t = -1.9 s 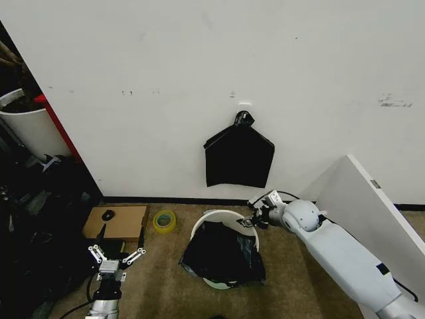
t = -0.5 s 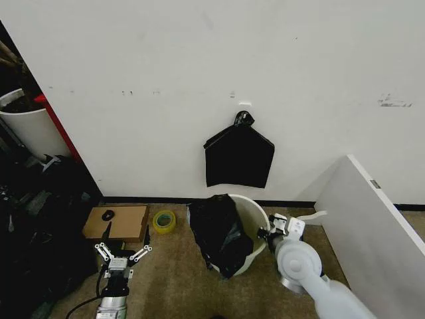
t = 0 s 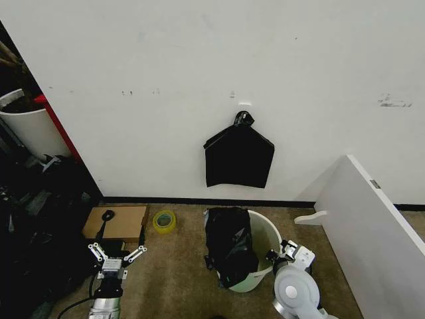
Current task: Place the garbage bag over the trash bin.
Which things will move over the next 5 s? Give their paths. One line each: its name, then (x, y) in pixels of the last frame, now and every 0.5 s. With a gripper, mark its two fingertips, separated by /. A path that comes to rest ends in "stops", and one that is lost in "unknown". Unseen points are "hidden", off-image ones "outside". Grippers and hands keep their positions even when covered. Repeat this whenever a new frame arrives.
black garbage bag: (230, 246) (229, 247) (230, 255) (230, 255) (231, 255) (234, 252) (239, 250) (235, 251) (233, 251) (232, 251) (228, 248)
white trash bin: (246, 249) (245, 254) (245, 257) (245, 257) (245, 257) (245, 257) (245, 257) (244, 257) (244, 257) (242, 256) (234, 253)
robot's left gripper: (108, 222)/(141, 224) (109, 220)/(142, 223) (112, 221)/(144, 224) (117, 222)/(148, 225) (116, 223)/(147, 226) (122, 226)/(152, 230) (176, 234)/(196, 234) (203, 247)/(222, 241) (204, 252)/(225, 245) (204, 254)/(225, 249) (213, 252)/(222, 249)
robot's right gripper: (275, 251)/(275, 251) (274, 257)/(273, 256) (292, 250)/(279, 239) (256, 236)/(234, 235) (252, 234)/(243, 234) (252, 230)/(252, 230) (259, 230)/(259, 230) (256, 233)/(256, 233) stops

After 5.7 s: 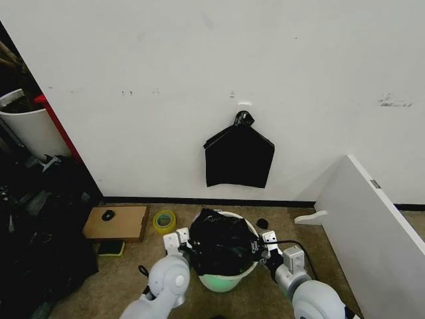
black garbage bag: (222, 243) (212, 225) (211, 235) (221, 242) (218, 244) (214, 247) (210, 244) (205, 238) (205, 236) (210, 238) (213, 239)
white trash bin: (224, 250) (216, 227) (216, 235) (226, 243) (225, 246) (223, 250) (218, 247) (212, 240) (211, 234) (217, 230) (219, 229)
robot's left gripper: (197, 239)/(197, 239) (188, 215)/(188, 215) (190, 216)/(190, 216) (199, 231)/(199, 231) (195, 248)/(195, 248) (188, 255)/(200, 253) (194, 256)/(194, 256) (189, 245)/(189, 245) (185, 213)/(185, 213) (196, 212)/(196, 212) (196, 212)/(196, 212)
robot's right gripper: (248, 233)/(248, 233) (243, 215)/(243, 215) (252, 219)/(239, 225) (260, 215)/(235, 227) (260, 217)/(235, 229) (261, 218)/(236, 230) (261, 219)/(235, 231) (264, 213)/(238, 225) (244, 213)/(220, 233) (240, 220)/(224, 232) (231, 226)/(228, 228)

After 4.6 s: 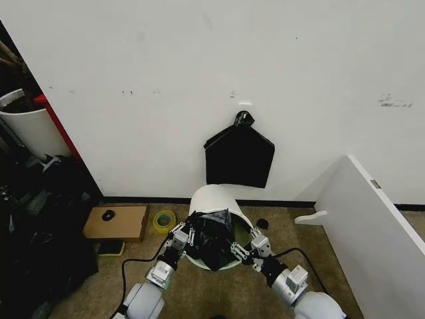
black garbage bag: (211, 239) (213, 239) (219, 240) (223, 245) (219, 242) (212, 235) (206, 225) (208, 214) (213, 212) (214, 213) (210, 215)
white trash bin: (218, 229) (219, 229) (221, 235) (224, 244) (218, 238) (212, 231) (207, 223) (209, 214) (213, 214) stops
robot's left gripper: (196, 212)/(196, 212) (196, 212)/(196, 212) (199, 217)/(199, 217) (206, 225)/(206, 225) (194, 213)/(194, 213) (187, 206)/(187, 206) (179, 201)/(180, 201) (179, 196)/(179, 196) (187, 196)/(187, 196) (189, 197)/(189, 197) (185, 194)/(186, 194)
robot's right gripper: (238, 221)/(225, 230) (231, 226)/(230, 226) (239, 206)/(239, 206) (248, 201)/(248, 201) (255, 208)/(254, 208) (256, 205)/(250, 210) (273, 198)/(254, 209) (260, 203)/(233, 220) (226, 221)/(213, 243) (222, 230)/(220, 237) (221, 236)/(221, 236)

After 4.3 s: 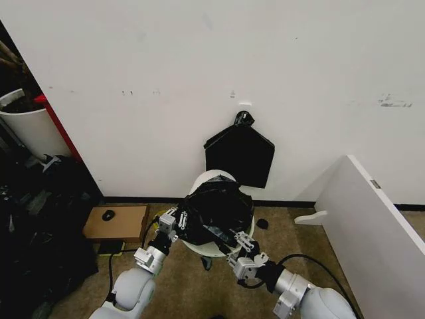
black garbage bag: (216, 212) (212, 214) (208, 216) (205, 217) (205, 214) (206, 210) (207, 211) stops
white trash bin: (215, 215) (214, 215) (213, 216) (212, 216) (212, 210) (211, 205) (213, 207) (213, 208) (213, 205) (212, 203) (214, 206)
robot's left gripper: (189, 197)/(189, 197) (189, 197)/(189, 197) (178, 192)/(178, 192) (182, 198)/(182, 198) (182, 194)/(182, 194) stops
robot's right gripper: (222, 228)/(217, 240) (222, 234)/(222, 234) (216, 263)/(216, 263) (230, 258)/(230, 259) (229, 272)/(229, 275) (216, 254)/(209, 280) (214, 235)/(203, 269) (212, 244)/(208, 257) (206, 261)/(206, 261) (204, 266)/(204, 266) (215, 237)/(210, 254)

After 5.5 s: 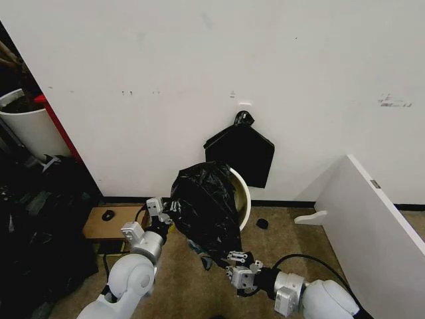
black garbage bag: (207, 211) (206, 209) (205, 208) (209, 211) (213, 217) (207, 222) (200, 227) (207, 233) (214, 239) (217, 233) (213, 241)
white trash bin: (212, 204) (212, 205) (211, 205) (213, 210) (214, 215) (209, 221) (203, 227) (209, 233) (216, 239) (218, 233) (215, 241)
robot's left gripper: (180, 191)/(180, 191) (184, 197)/(184, 197) (179, 202)/(179, 202) (179, 208)/(179, 208) (182, 216)/(182, 216) (175, 211)/(175, 211) (173, 211)/(173, 211) (181, 217)/(181, 217) (186, 218)/(186, 218) stops
robot's right gripper: (215, 253)/(214, 257) (211, 257)/(211, 257) (236, 241)/(236, 241) (246, 233)/(246, 233) (251, 230)/(251, 230) (248, 228)/(244, 236) (267, 228)/(258, 251) (250, 217)/(229, 234) (241, 223)/(227, 226) (248, 210)/(233, 211) (253, 193)/(231, 202)

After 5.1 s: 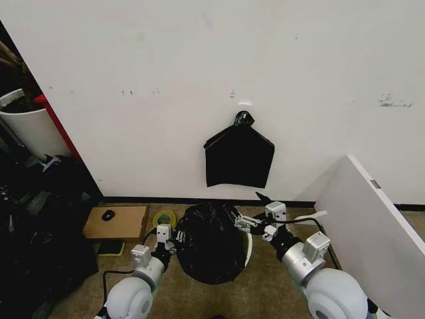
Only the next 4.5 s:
black garbage bag: (212, 243) (207, 248) (204, 247) (202, 245) (202, 242) (201, 239) (202, 240) (202, 242) stops
white trash bin: (214, 243) (212, 242) (211, 236) (209, 232) (208, 230) (207, 227) (208, 228) stops
robot's left gripper: (186, 220)/(186, 220) (189, 222)/(189, 222) (185, 216)/(185, 216) (181, 211)/(181, 212) (181, 210)/(181, 210) (181, 209)/(181, 209) (182, 209)/(182, 209) (180, 211)/(180, 211) (182, 212)/(182, 212) (184, 213)/(184, 213)
robot's right gripper: (257, 193)/(233, 202) (263, 200)/(238, 207) (256, 235)/(236, 239) (253, 227)/(234, 230) (246, 227)/(230, 230) (238, 231)/(235, 232) (237, 231)/(237, 231) (245, 228)/(245, 228) (242, 228)/(233, 228) (242, 228)/(229, 229)

